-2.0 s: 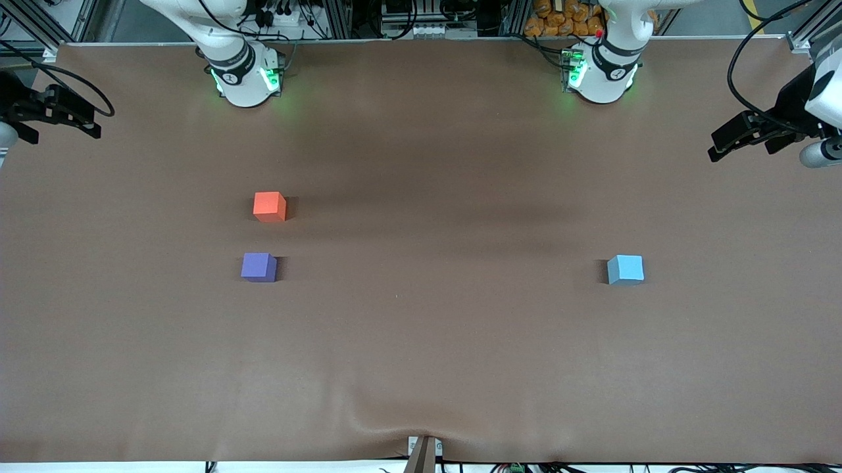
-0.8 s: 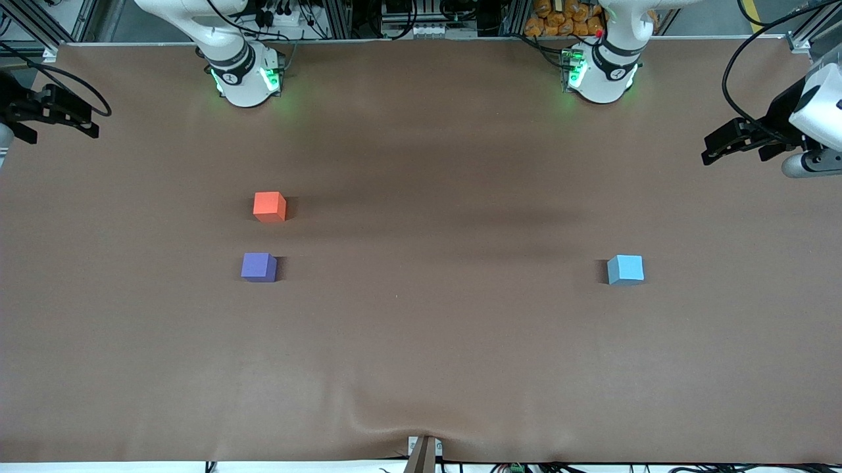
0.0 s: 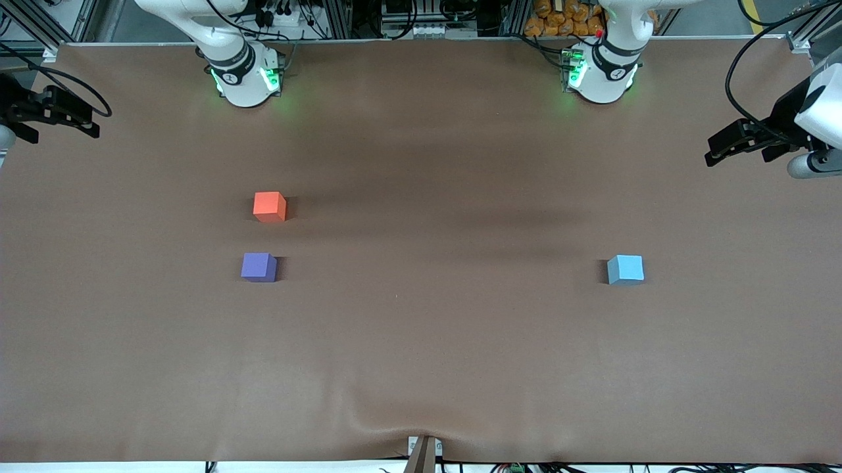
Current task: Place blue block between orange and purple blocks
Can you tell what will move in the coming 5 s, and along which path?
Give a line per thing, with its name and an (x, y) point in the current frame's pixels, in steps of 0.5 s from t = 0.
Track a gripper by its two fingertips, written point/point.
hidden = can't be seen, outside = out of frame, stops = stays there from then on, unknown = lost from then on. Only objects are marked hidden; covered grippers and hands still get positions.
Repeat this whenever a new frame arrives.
light blue block: (626, 269) (626, 269) (626, 269) (626, 269) (626, 269) (626, 269) (626, 269) (624, 270) (605, 269) (576, 267) hidden
robot's left gripper: (709, 162)/(761, 157) (707, 167)/(759, 163) (678, 214)/(724, 209) (645, 255)/(685, 253) (617, 266)/(653, 265) (610, 271)/(644, 270) (608, 271)/(642, 270) (614, 272)/(634, 272) (603, 272)/(623, 274) (540, 259)/(560, 262) (439, 231)/(459, 234)

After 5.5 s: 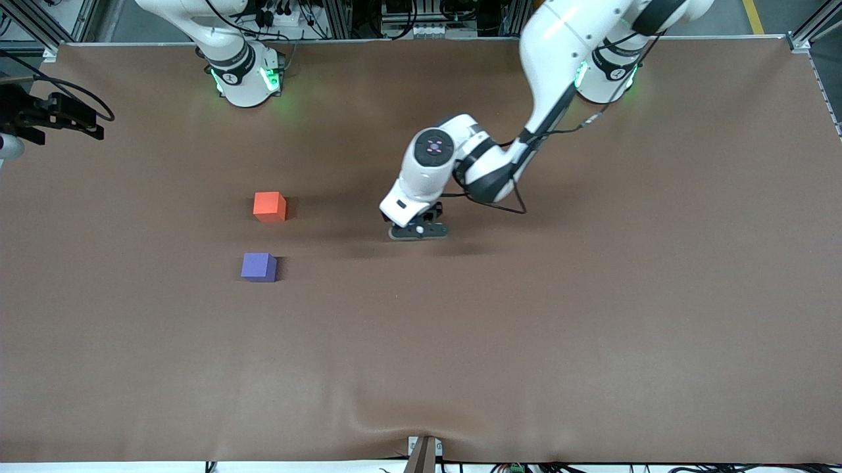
light blue block: hidden hidden (391, 225) (391, 225) (391, 225) (391, 225) (391, 225) (375, 227) (341, 230) (303, 229) (265, 229)
robot's left gripper: (395, 222)/(414, 221) (380, 223)/(401, 222) (373, 220)/(409, 218) (447, 228)/(490, 217) (577, 231)/(628, 223) (659, 205)/(712, 202) (687, 181)/(742, 178) (686, 176)/(742, 173) (682, 175)/(738, 173) (685, 175)/(741, 172) (694, 177)/(750, 173)
robot's right gripper: (46, 139)/(100, 134) (59, 150)/(111, 145) (109, 196)/(155, 189) (175, 202)/(216, 201) (283, 213)/(322, 212) (353, 221)/(388, 220) (371, 224)/(405, 223) (379, 224)/(401, 223) (321, 221)/(344, 220) (235, 227)/(256, 225) (246, 224)/(266, 223)

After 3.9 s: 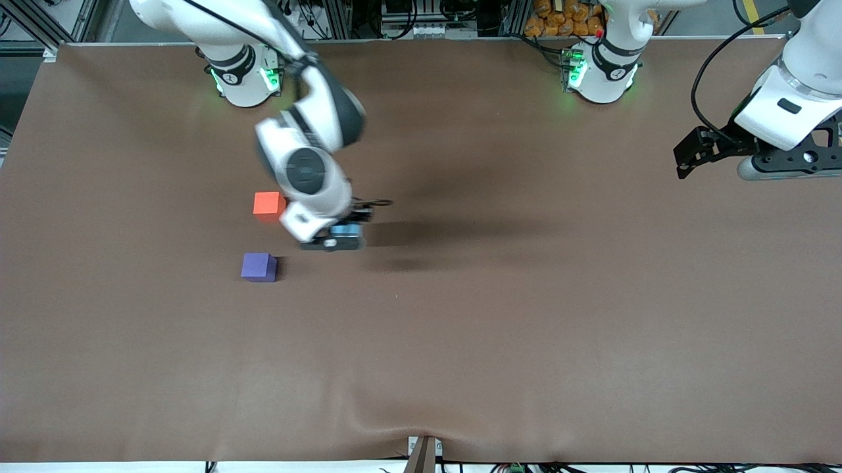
light blue block: (346, 230) (308, 229) (270, 229) (259, 229) (260, 231) stops
robot's left gripper: (681, 175)/(737, 173) (685, 175)/(741, 172) (693, 177)/(749, 173) stops
robot's right gripper: (336, 221)/(358, 221) (236, 226)/(258, 225) (246, 224)/(266, 223) (247, 225)/(267, 224) (248, 228)/(267, 227) (251, 232)/(270, 231) (253, 234)/(272, 234) (239, 231)/(273, 230) (177, 231)/(221, 229) (82, 191)/(138, 193) (52, 167)/(109, 171)

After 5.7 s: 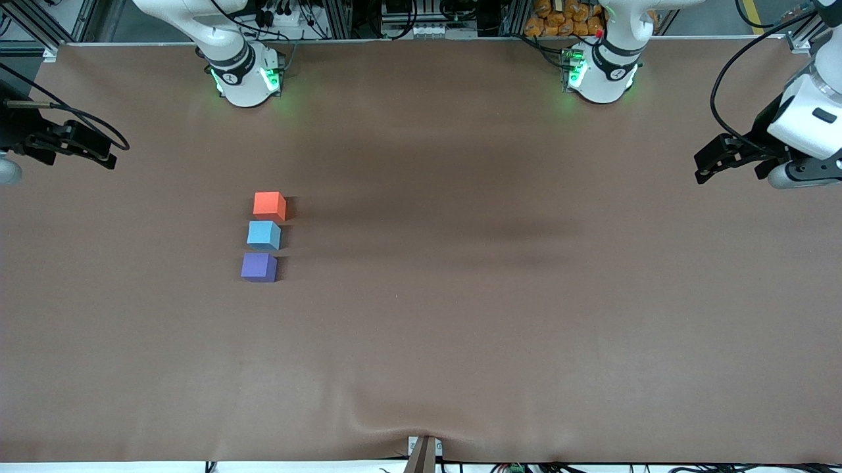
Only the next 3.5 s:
robot's left gripper: (700, 180)/(755, 175) (705, 180)/(760, 175) (711, 181)/(766, 175) (711, 181)/(766, 175) (712, 180)/(767, 175) (709, 168)/(765, 164) (710, 152)/(765, 149) (712, 151)/(767, 148)
robot's right gripper: (55, 160)/(111, 163) (54, 159)/(110, 163) (56, 160)/(112, 163) (59, 161)/(114, 164) (72, 164)/(127, 164) stops

